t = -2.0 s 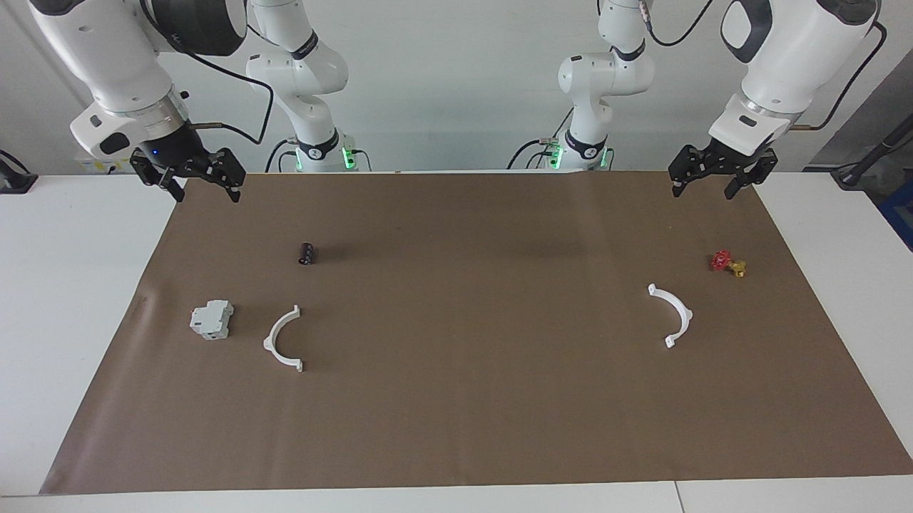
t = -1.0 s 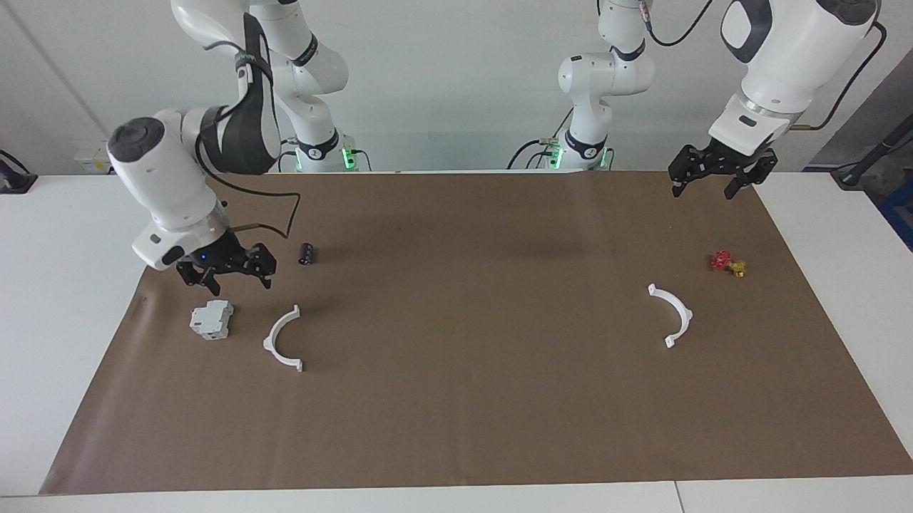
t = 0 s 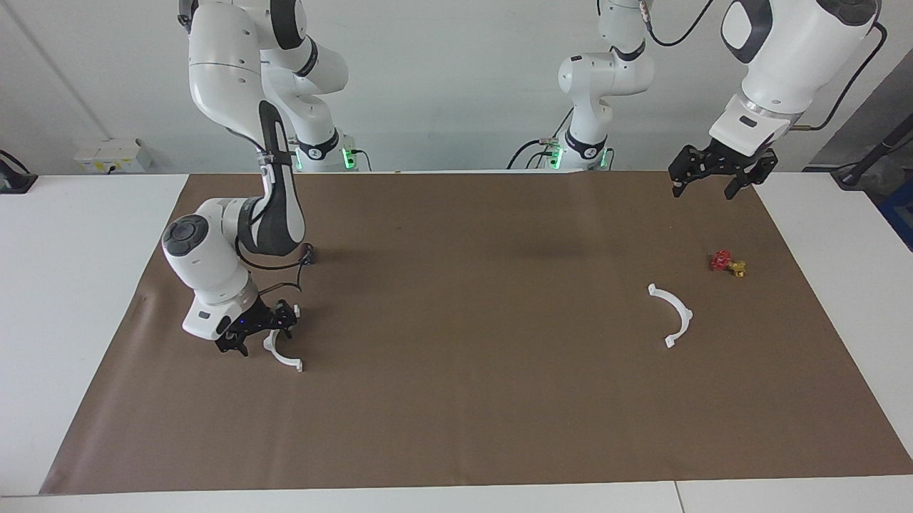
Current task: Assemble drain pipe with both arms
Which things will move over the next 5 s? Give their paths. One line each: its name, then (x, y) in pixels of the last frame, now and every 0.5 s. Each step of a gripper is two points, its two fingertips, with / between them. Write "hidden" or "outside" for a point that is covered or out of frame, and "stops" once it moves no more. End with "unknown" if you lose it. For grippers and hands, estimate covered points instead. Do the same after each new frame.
white half-ring pipe clamp: (281, 339) (281, 337) (298, 336) (419, 316) (458, 309) stops
robot's left gripper: (680, 193)/(729, 195) (680, 193)/(729, 195) (681, 193)/(730, 195) (681, 194)/(730, 195) (681, 194)/(730, 195) (681, 194)/(730, 195) (681, 194)/(730, 195) (681, 195)/(729, 196) (689, 218)/(736, 218) (694, 260)/(737, 258) (689, 293)/(729, 290)
robot's right gripper: (251, 352)/(284, 338) (264, 350)/(273, 346) (328, 339)/(338, 337) (422, 314)/(431, 313) (443, 313)/(452, 312) (444, 315)/(453, 314) (443, 314)/(459, 313) (425, 307)/(466, 304) (340, 303)/(386, 304) (255, 264)/(302, 268) (205, 201)/(254, 205)

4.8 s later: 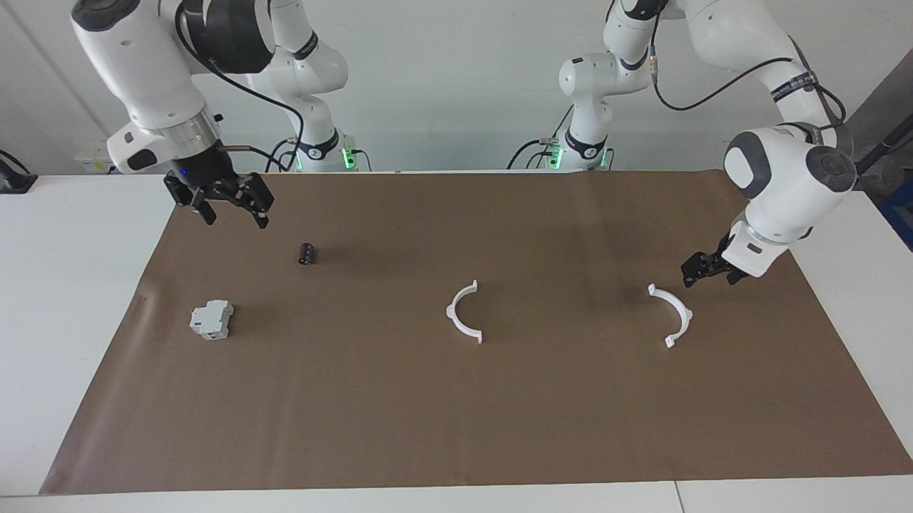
white half-ring pipe clamp: (673, 313) (673, 313) (673, 313) (673, 313) (673, 313) (674, 315) (673, 318) (639, 317) (595, 308) (553, 304) (536, 312)
robot's left gripper: (691, 283)/(732, 281) (691, 309)/(730, 306) (680, 321)/(716, 315) (679, 321)/(714, 314) (679, 321)/(712, 315) (683, 322)/(704, 318) (689, 322)/(697, 320) (646, 320)/(654, 319) (601, 308)/(610, 308) (566, 309)/(575, 309) (544, 316)/(553, 314)
robot's right gripper: (214, 221)/(263, 224) (209, 200)/(259, 201) (216, 200)/(266, 200) (211, 200)/(261, 201) (212, 200)/(262, 201) (212, 200)/(262, 201) (197, 205)/(248, 207) stops

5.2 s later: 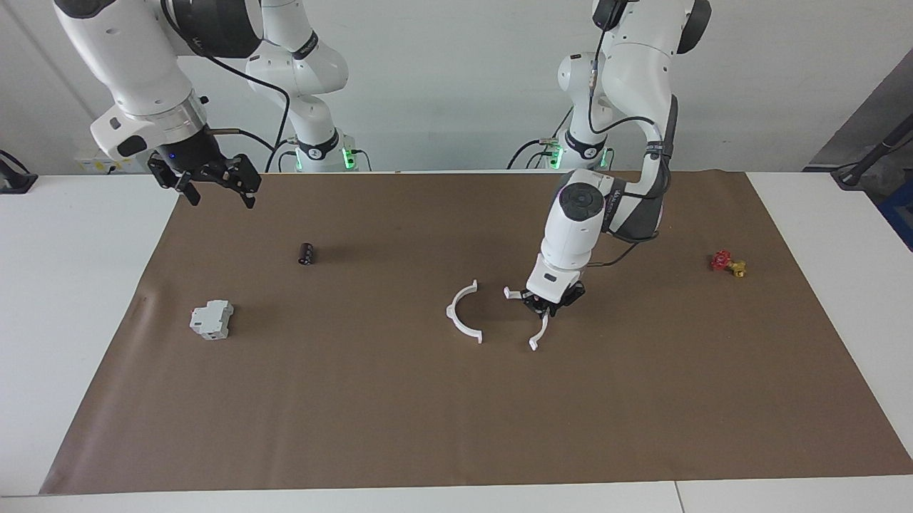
white half-ring pipe clamp: (531, 315) (507, 310) (505, 309) (494, 306) (492, 307) stops
robot's left gripper: (540, 317)/(549, 316) (516, 310)/(524, 308) (519, 312)/(527, 311) (506, 309)/(514, 308) (502, 308)/(510, 308) (500, 309)/(509, 309) (498, 310)/(506, 310) (498, 311)/(506, 310) (497, 314)/(505, 314) (493, 316)/(510, 316) (486, 318)/(524, 316)

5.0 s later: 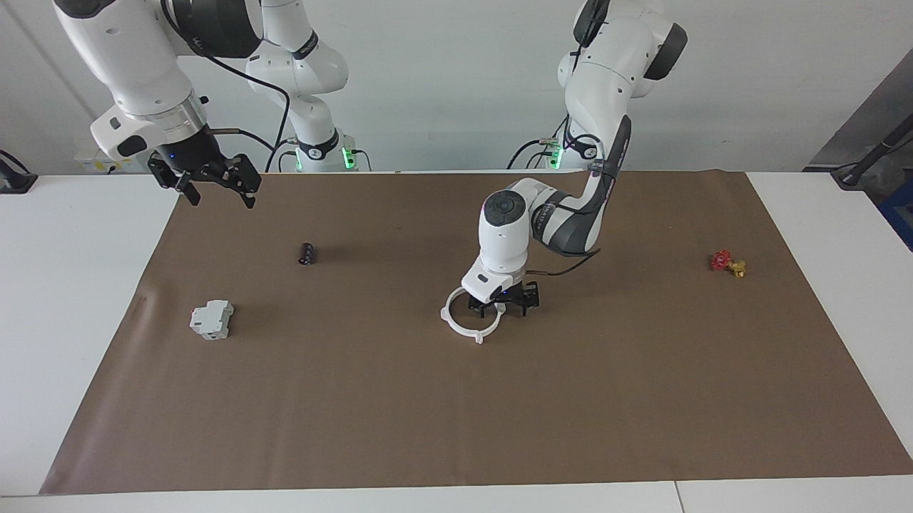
robot's left gripper: (487, 318)/(525, 316) (511, 313)/(551, 307) (541, 306)/(583, 299) (617, 294)/(663, 288) (675, 274)/(723, 270) (700, 243)/(746, 237) (697, 206)/(744, 201) (694, 195)/(741, 191) (692, 212)/(739, 210) stops

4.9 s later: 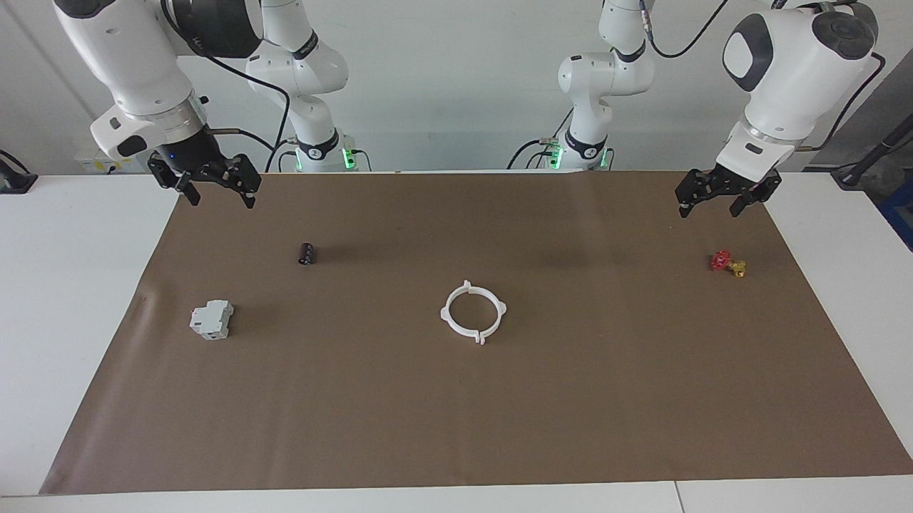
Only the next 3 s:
robot's left gripper: (687, 214)/(734, 212) (689, 211)/(737, 210) (694, 208)/(743, 206) (696, 192)/(744, 190) (698, 179)/(747, 178) stops

